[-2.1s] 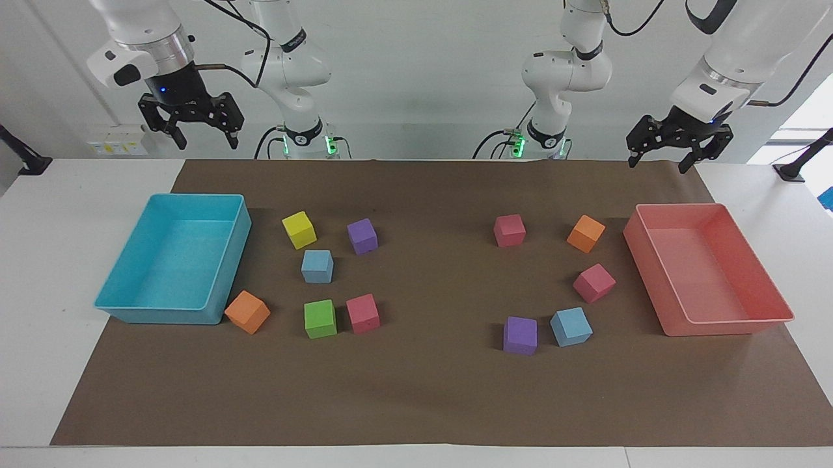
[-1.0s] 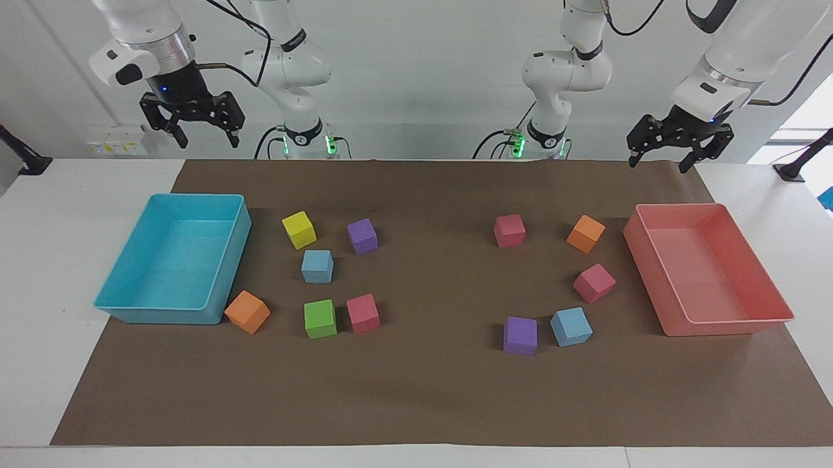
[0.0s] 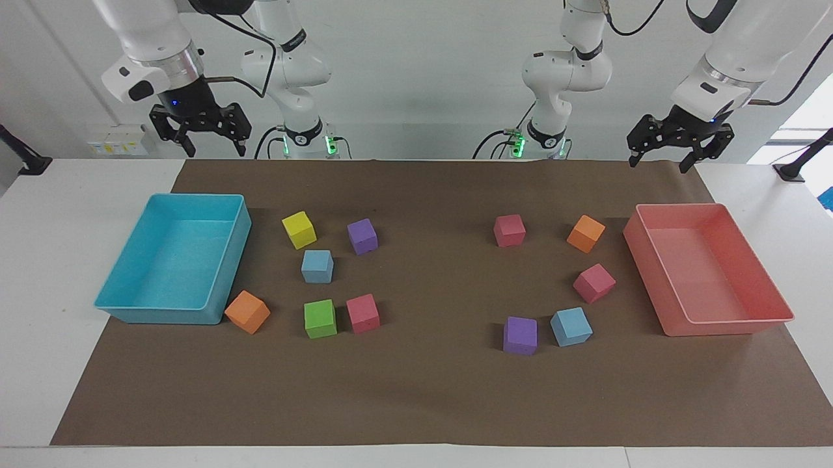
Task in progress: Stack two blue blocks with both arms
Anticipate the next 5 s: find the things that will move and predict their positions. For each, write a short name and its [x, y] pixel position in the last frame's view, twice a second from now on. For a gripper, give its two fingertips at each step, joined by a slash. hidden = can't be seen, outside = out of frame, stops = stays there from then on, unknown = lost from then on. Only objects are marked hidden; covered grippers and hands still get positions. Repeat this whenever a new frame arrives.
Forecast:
blue block: [318, 266] [318, 266] [318, 266] [318, 266] [318, 266] [318, 266] [317, 267] [314, 266] [313, 258] [339, 247] [386, 248]
robot's right gripper: [194, 154]/[241, 153] [232, 201]/[276, 197] [259, 244]/[299, 242] [289, 254]/[323, 254] [296, 257]/[330, 257] [301, 262]/[334, 262] [305, 264]/[333, 264] [309, 267]/[328, 266] [300, 254]/[321, 251] [319, 244]/[342, 240] [378, 245]/[400, 243]

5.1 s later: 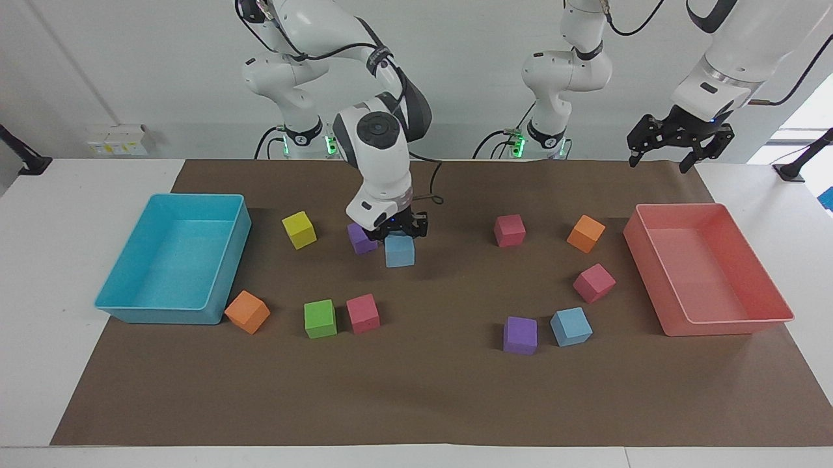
blue block: [400, 250] [441, 261] [448, 270] [445, 270] stops
robot's left gripper: [636, 163]/[683, 168] [636, 163]/[683, 168] [636, 163]/[683, 168] [636, 163]/[683, 168] [636, 163]/[683, 168] [636, 163]/[683, 168] [635, 163]/[682, 168] [635, 176]/[682, 181] [612, 248]/[655, 248] [574, 306]/[614, 304] [552, 327]/[590, 324]
robot's right gripper: [388, 247]/[410, 245] [428, 259]/[449, 258] [435, 268]/[455, 267] [432, 268]/[452, 267] [428, 269]/[452, 267] [424, 266]/[459, 263] [414, 252]/[453, 250] [392, 251]/[429, 242] [390, 258]/[418, 246] [408, 260]/[410, 259] [413, 265]/[414, 264]

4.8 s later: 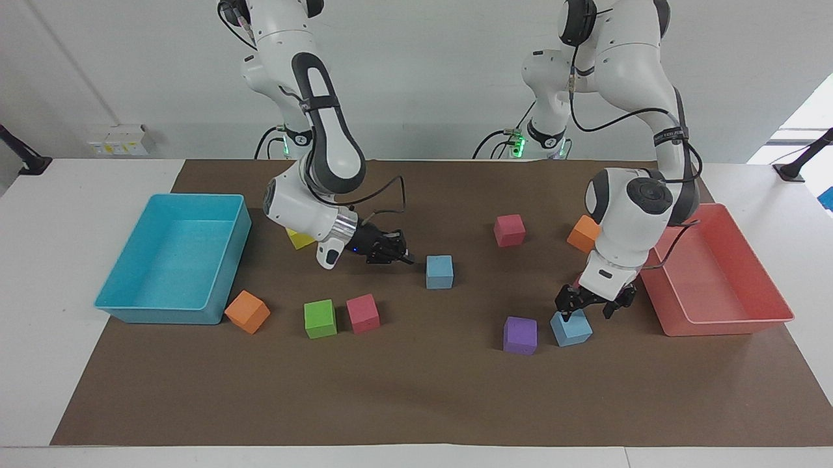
blue block: [571, 326] [571, 326] [571, 328] [581, 317] [564, 304] [506, 284] [461, 265] [447, 260] stops
robot's left gripper: [568, 320]/[606, 317] [547, 331]/[583, 328] [557, 334]/[587, 330] [571, 329]/[594, 326] [558, 306]/[582, 304] [491, 288]/[514, 287] [447, 270]/[470, 270] [435, 265]/[458, 266] stops

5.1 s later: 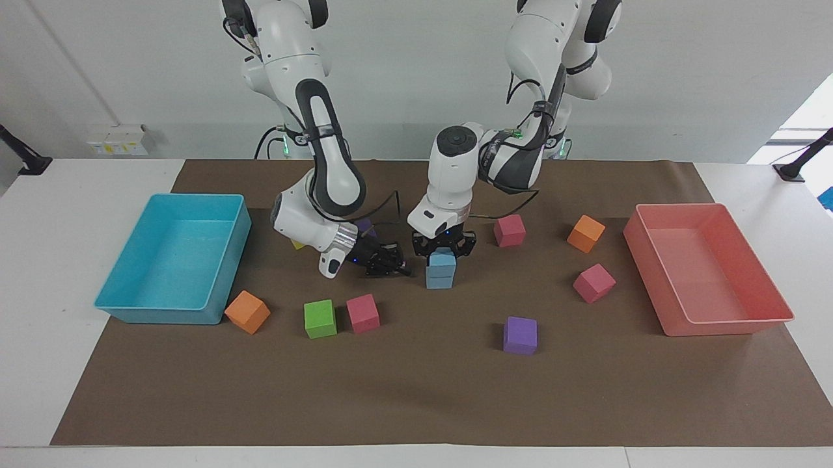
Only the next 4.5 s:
robot's left gripper: [429, 265]/[452, 265] [426, 264]/[455, 264] [424, 263]/[460, 263] [445, 243]/[483, 241] [483, 226]/[522, 226] [545, 223]/[585, 222] [611, 192]/[657, 195] [635, 175]/[683, 179] [628, 166]/[674, 170] [628, 167]/[674, 171]
robot's right gripper: [410, 273]/[410, 273] [410, 273]/[410, 273] [410, 273]/[410, 273] [409, 275]/[409, 274] [393, 283]/[405, 275] [362, 287]/[392, 267] [337, 269]/[373, 255] [284, 247]/[325, 241] [222, 214]/[266, 213] [195, 172]/[242, 173]

